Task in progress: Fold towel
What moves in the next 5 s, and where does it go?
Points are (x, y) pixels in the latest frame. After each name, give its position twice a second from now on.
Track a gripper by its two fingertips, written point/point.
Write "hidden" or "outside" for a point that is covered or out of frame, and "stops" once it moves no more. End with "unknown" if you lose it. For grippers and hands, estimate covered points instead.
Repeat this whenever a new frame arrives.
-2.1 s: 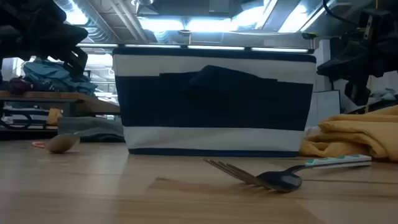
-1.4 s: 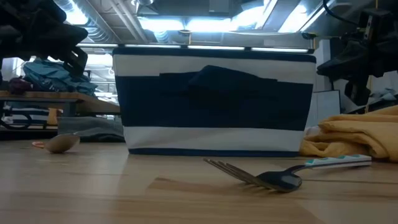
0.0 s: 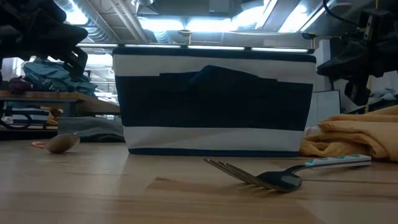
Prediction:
robot's left gripper: (86, 38)/(86, 38) (86, 38)/(86, 38) (86, 38)/(86, 38) (86, 38)/(86, 38) (86, 38)/(86, 38) (86, 38)/(86, 38) (86, 38)/(86, 38) (86, 38)/(86, 38) (86, 36)/(86, 36) (101, 4)/(101, 4) (107, 48)/(107, 48)

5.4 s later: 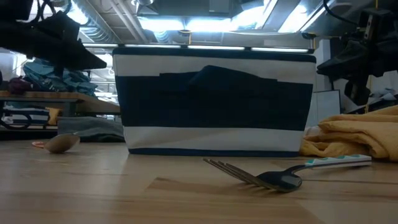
grey towel: (99, 129) (99, 129) (99, 129) (99, 129) (99, 129) (99, 129) (99, 129) (99, 129) (100, 128) (108, 121) (124, 109)
robot's left gripper: (107, 66)/(107, 66) (97, 64)/(97, 64) (71, 110)/(71, 110) (77, 101)/(77, 101) (103, 105)/(103, 105) (85, 122)/(89, 121) (71, 135)/(75, 138) (68, 143)/(71, 147) (76, 139)/(76, 139) (121, 94)/(121, 94) (148, 51)/(148, 51)
robot's right gripper: (316, 75)/(315, 78) (315, 72)/(314, 75) (314, 71)/(314, 74) (314, 71)/(314, 74) (314, 71)/(314, 74) (314, 70)/(314, 74) (314, 70)/(314, 73) (314, 70)/(314, 74) (314, 70)/(314, 73) (313, 64)/(313, 67) (314, 22)/(313, 25)

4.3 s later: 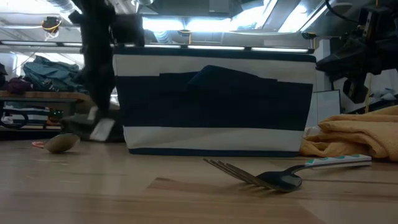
grey towel: (103, 125) (116, 114) (137, 101) (146, 94) (155, 86) (162, 78) (155, 72) (152, 69) stops
robot's left gripper: (106, 113)/(106, 113) (136, 67)/(136, 67) (166, 27)/(166, 27) outside outside outside outside outside outside outside outside
robot's right gripper: (314, 69)/(314, 73) (311, 40)/(310, 43) (318, 15)/(317, 19) (324, 9)/(320, 19) outside/(304, 1) outside outside/(199, 7) (157, 25)/(163, 40) (149, 42)/(156, 55) (153, 49)/(160, 61) (154, 52)/(162, 64)

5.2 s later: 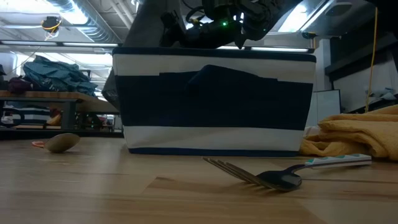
robot's right gripper: (154, 52)/(161, 64) (143, 59)/(151, 71) (144, 58)/(149, 66) (138, 56)/(141, 64) (142, 69)/(151, 82) (145, 51)/(153, 62) (154, 61)/(164, 70) (146, 61)/(155, 71) (145, 67)/(145, 67) (156, 38)/(156, 38) outside

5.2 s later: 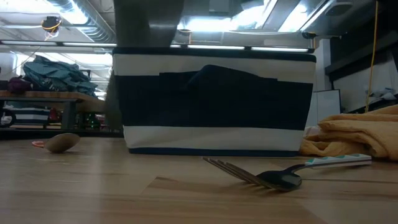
grey towel: (146, 61) (172, 62) (182, 65) (181, 71) (175, 92) (168, 115) (164, 127) (164, 128) hidden hidden hidden
navy and white striped fabric bin: (214, 101) (214, 101) (214, 101) (214, 101) (214, 101) (214, 101) (214, 101) (212, 97) (207, 89) (202, 80) (199, 75)
fork with white and teal handle: (287, 174) (287, 174) (287, 174) (287, 174) (287, 174) (287, 174) (287, 174) (295, 179) (317, 194) (340, 209) (354, 219)
robot's left gripper: outside outside outside outside outside (156, 33)/(156, 33) (149, 58)/(149, 58) (137, 42)/(137, 42) (92, 0)/(92, 0) outside outside
robot's right gripper: outside outside outside outside (232, 29)/(232, 29) (225, 65)/(225, 65) (221, 88)/(222, 88) (217, 80)/(217, 80) (222, 59)/(222, 59) (221, 59)/(221, 59) (219, 25)/(219, 25)

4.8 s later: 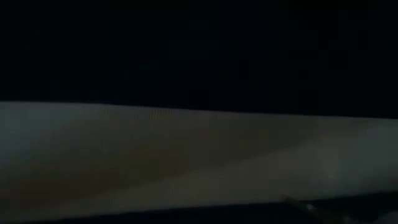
robot's left gripper: outside outside outside outside outside outside outside outside outside outside (123, 14)/(123, 14)
robot's right gripper: (223, 39)/(223, 39) outside outside outside outside outside outside outside (226, 22)/(226, 22) (228, 38)/(228, 38) (236, 44)/(236, 44)

